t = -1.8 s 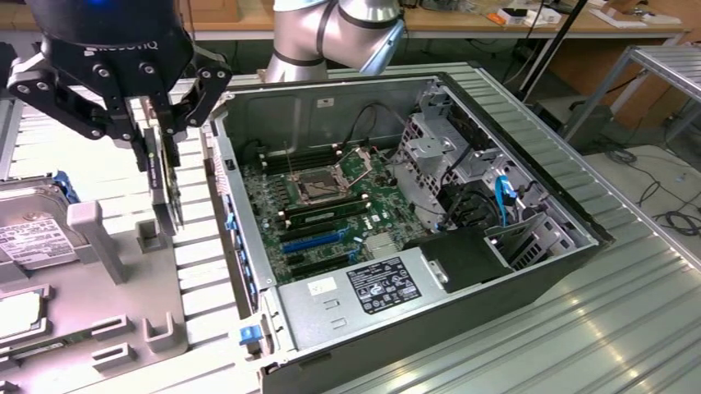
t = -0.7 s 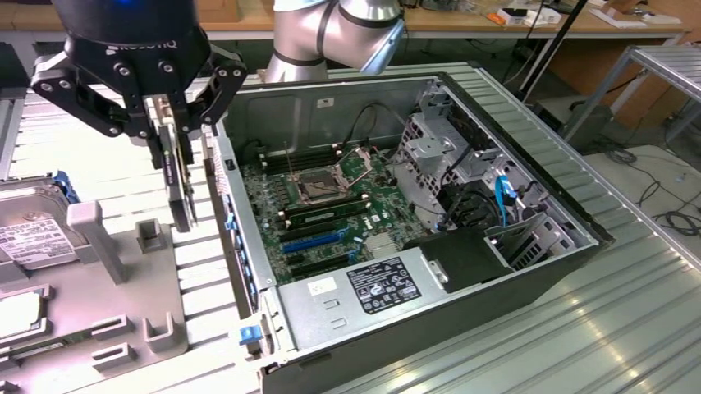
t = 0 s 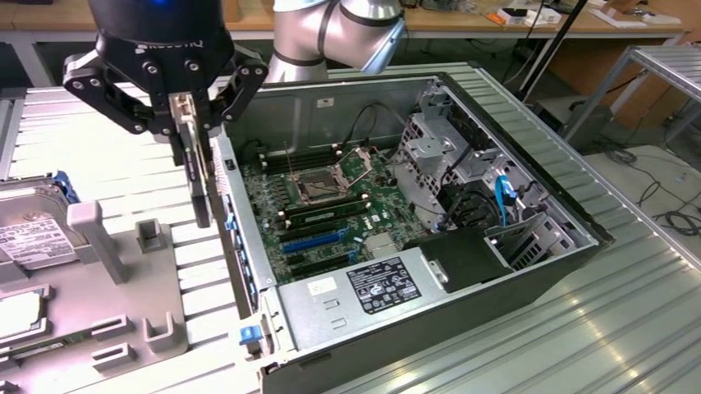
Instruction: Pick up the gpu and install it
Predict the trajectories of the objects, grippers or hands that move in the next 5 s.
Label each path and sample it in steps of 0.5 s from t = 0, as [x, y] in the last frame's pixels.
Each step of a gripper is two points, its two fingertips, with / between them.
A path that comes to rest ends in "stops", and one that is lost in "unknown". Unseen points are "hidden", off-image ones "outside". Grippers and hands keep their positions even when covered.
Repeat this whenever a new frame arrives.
graphics card: [197, 162] [208, 161] [219, 159] [230, 157] [242, 155] [253, 153] [263, 151] [273, 149] [284, 147] [295, 145] [306, 143]
black two-finger gripper: [181, 164]/[208, 160] [192, 162]/[218, 158] [203, 160]/[229, 156] [214, 158]/[240, 154] [226, 157]/[251, 152] [237, 155]/[263, 151] [247, 153]/[272, 149] [258, 151]/[283, 147] [270, 150]/[294, 145] [282, 147]/[305, 143] [293, 146]/[316, 142]

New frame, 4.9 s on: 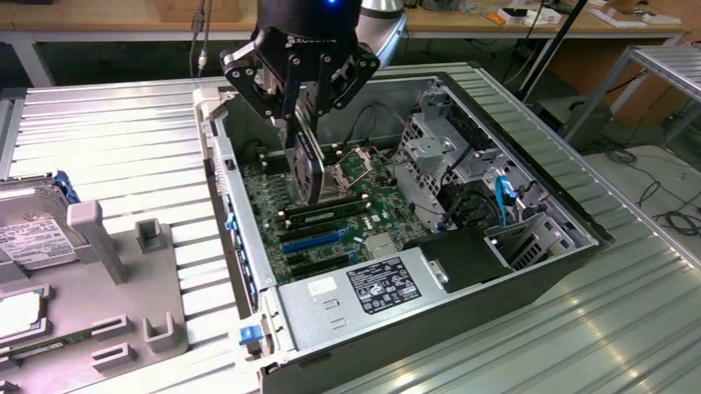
graphics card: [303, 143] [314, 141] [325, 139] [336, 138] [345, 136] [355, 134] [363, 132] [371, 130] stops
black two-finger gripper: [290, 147]/[313, 142] [303, 145]/[325, 140] [314, 143]/[336, 138] [325, 141]/[347, 137] [335, 140]/[357, 135] [346, 138]/[367, 134] [357, 137]/[377, 132] [367, 135]/[387, 131] stops

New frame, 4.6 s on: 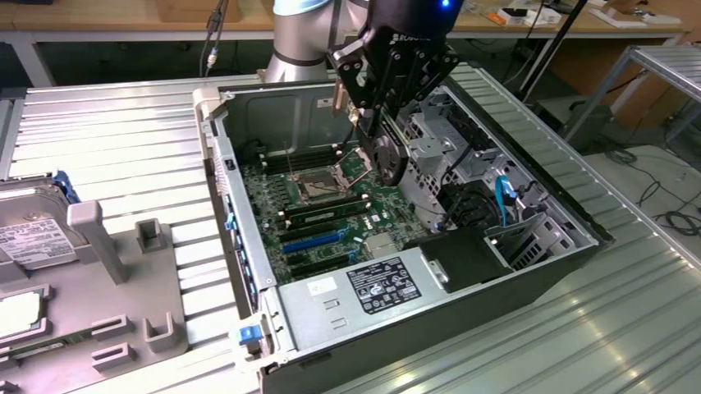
graphics card: [373, 129] [373, 129] [372, 129] [372, 128] [371, 128] [369, 127] [368, 127] [366, 126] [363, 125] stops

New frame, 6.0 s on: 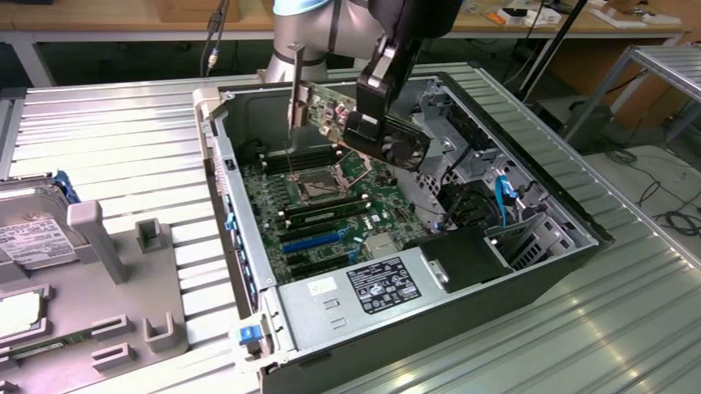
graphics card: [356, 125] [355, 126] [355, 126] [354, 127] [353, 128] [353, 130] [352, 132] [352, 134] [352, 136] stops

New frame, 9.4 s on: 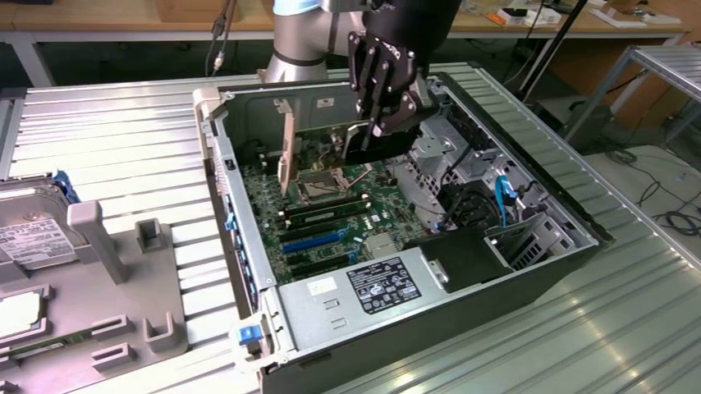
graphics card: [349, 147] [348, 153] [347, 157] [346, 161] [346, 161] [346, 161] [344, 165] [341, 172] [338, 179] [335, 186] [333, 192]
black two-finger gripper: [376, 143]/[370, 131] [374, 150]/[369, 138] [373, 154]/[368, 142] [372, 158]/[367, 146] [372, 158]/[367, 146] [372, 158]/[367, 146] [371, 162]/[365, 150] [368, 169]/[362, 157] [365, 177]/[359, 165] [362, 184]/[356, 172] [359, 191]/[354, 179]

